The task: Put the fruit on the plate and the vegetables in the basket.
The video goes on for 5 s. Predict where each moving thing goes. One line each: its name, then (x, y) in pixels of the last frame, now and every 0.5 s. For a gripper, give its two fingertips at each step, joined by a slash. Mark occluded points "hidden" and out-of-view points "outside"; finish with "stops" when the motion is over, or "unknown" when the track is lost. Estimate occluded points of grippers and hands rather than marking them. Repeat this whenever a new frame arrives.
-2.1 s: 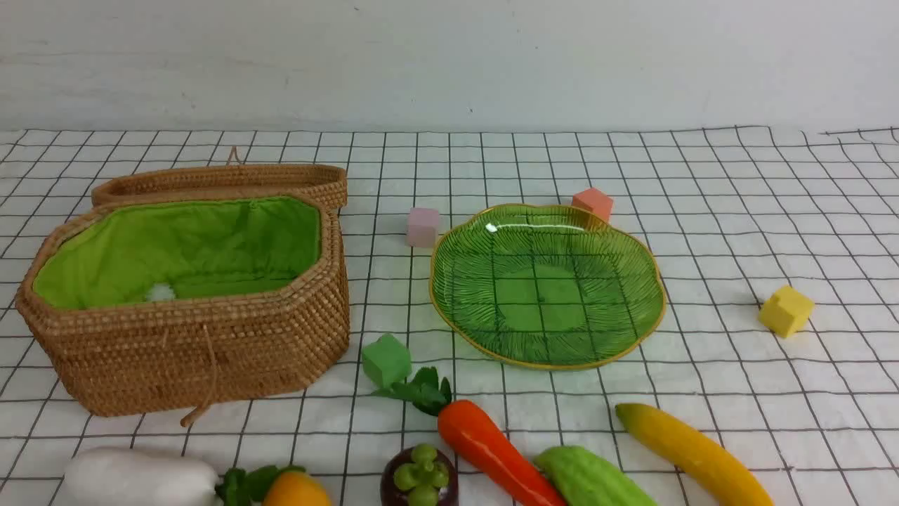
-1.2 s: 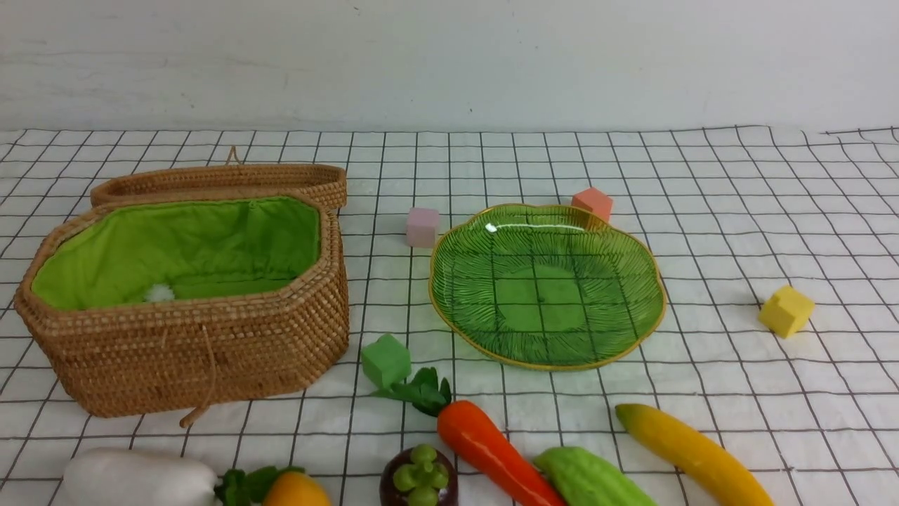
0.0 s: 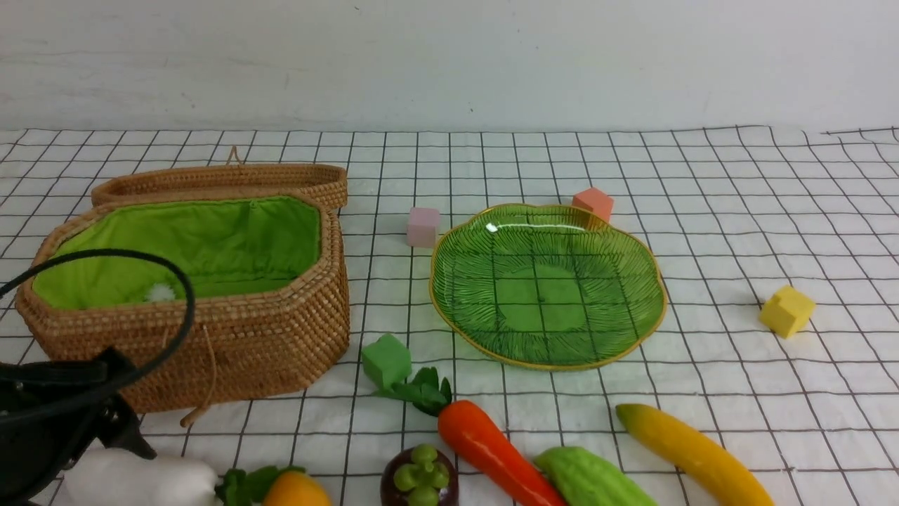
white radish with leaves: (152, 481) (146, 491) (115, 340) (109, 222) (191, 243) (222, 285) (228, 294) (228, 294) hidden (228, 294) (228, 294)
orange mango: (298, 498) (298, 498) (320, 500) (334, 502) (320, 500) (304, 498) (304, 498) (306, 498) (323, 346) (423, 286) (528, 252)
robot's left gripper: outside/(141, 457) outside/(145, 467) (74, 500)/(136, 439) (64, 223)/(116, 166) (154, 255)/(203, 203) (120, 269)/(193, 235) (209, 479)/(293, 498) outside (233, 451)/(312, 475) (411, 241)/(486, 244) (475, 262)/(537, 259)

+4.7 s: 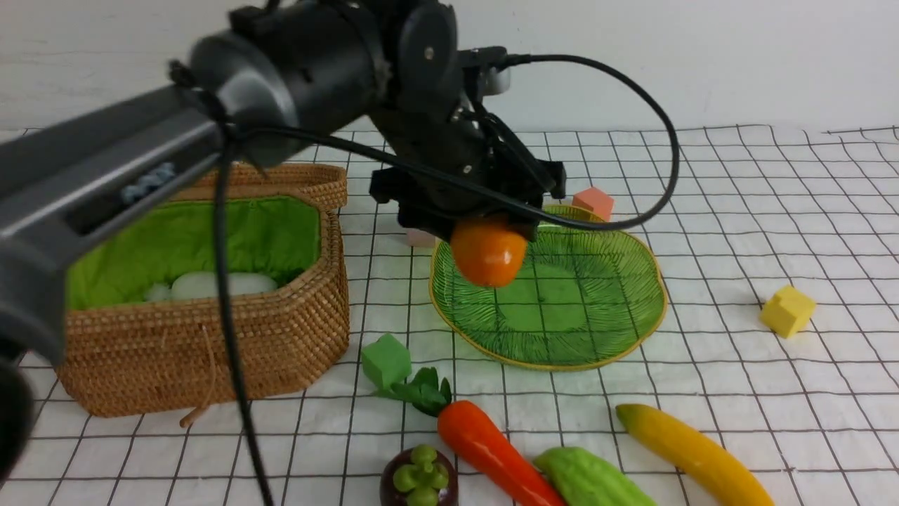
orange mango: (489, 246) (554, 256) (601, 265) (576, 269) (561, 275) (527, 286) (518, 290) (500, 288) (521, 298) stops
dark purple mangosteen: (420, 481) (420, 481) (421, 481) (428, 485) (425, 485) (492, 349) (559, 242) (584, 299) (594, 320) stops
orange carrot with leaves: (489, 448) (489, 448) (489, 448) (491, 450) (493, 452) (490, 450) (489, 448) (489, 448) (489, 448) (376, 350) (264, 253)
robot's left gripper: (460, 234)/(528, 234) (467, 276)/(537, 273) (393, 260)/(468, 266) (374, 469)/(446, 464) (396, 497)/(466, 493) (467, 291)/(536, 278) (533, 240)/(591, 220) (494, 233)/(564, 222) (412, 367)/(483, 345) (448, 471)/(511, 447) (419, 392)/(460, 377)

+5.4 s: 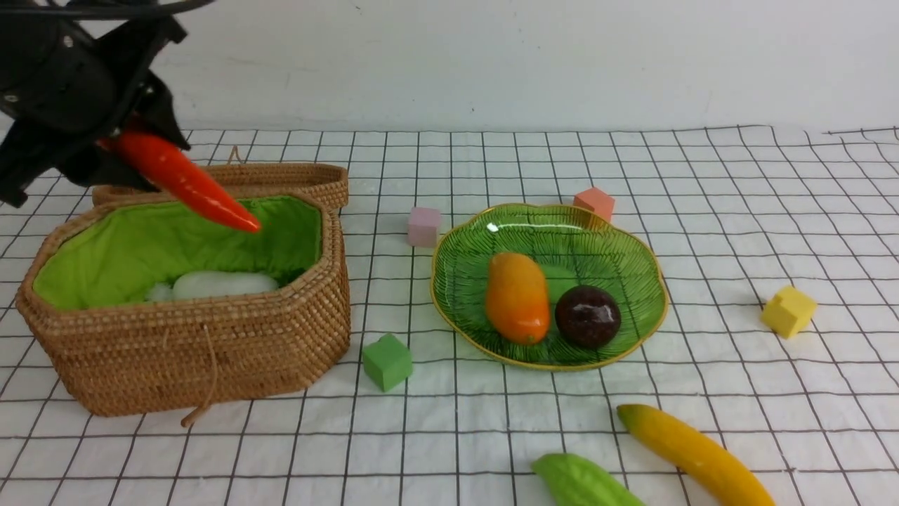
green bitter gourd: (593, 492) (593, 492) (593, 492) (593, 492) (555, 449) (365, 233) (177, 215) (212, 252) stops
robot's left gripper: (148, 187)/(179, 155) (184, 254)/(223, 197) (376, 310)/(449, 280) outside/(614, 485) outside/(623, 493) (334, 229)/(386, 198) (145, 230)/(184, 188) (105, 201)/(174, 169) outside outside outside

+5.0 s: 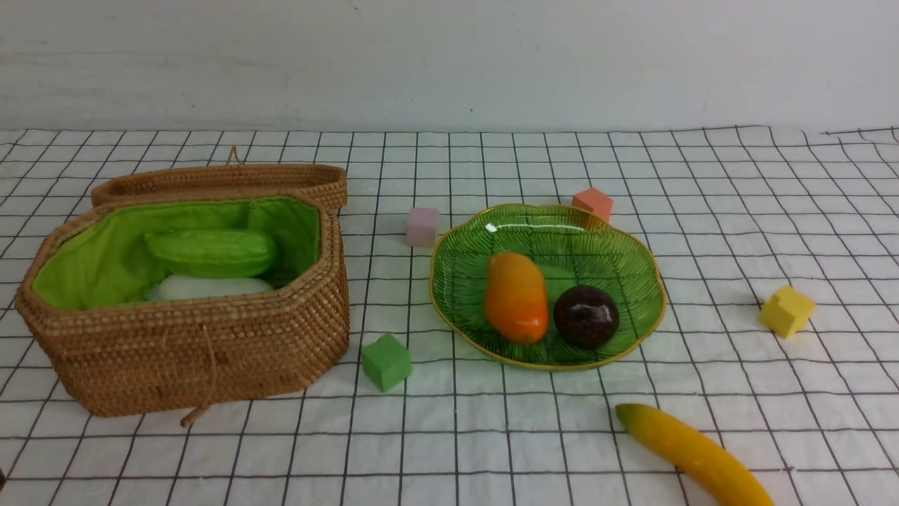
yellow banana: (701, 460) (701, 460) (701, 460) (701, 460) (700, 447) (693, 386) (685, 325) (658, 284) (599, 275) (583, 274) (583, 274)
robot's right gripper: outside outside outside outside outside (733, 464)/(798, 442) outside/(739, 499) (624, 239)/(655, 230) (597, 220)/(656, 202) (799, 145)/(827, 142) (882, 481)/(882, 481)

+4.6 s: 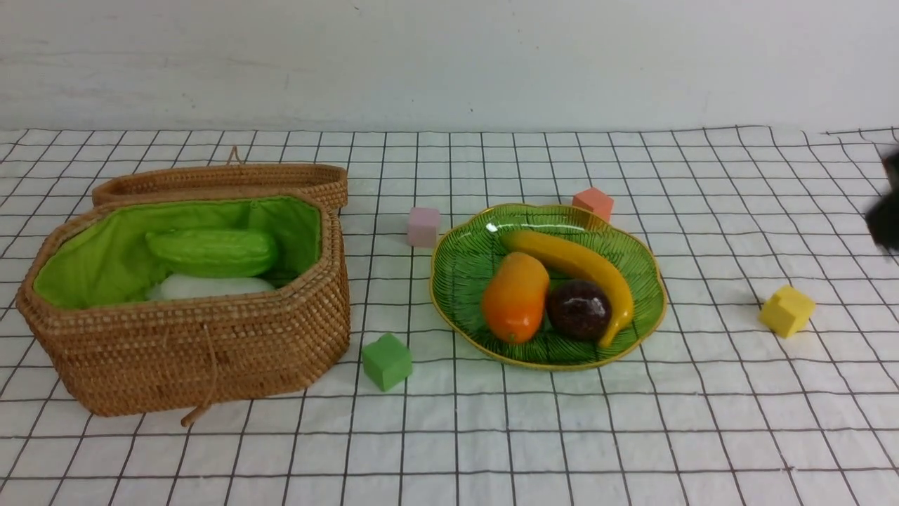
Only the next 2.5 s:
robot's right gripper: (868, 232)/(876, 231) (880, 505)/(880, 505) outside outside stops

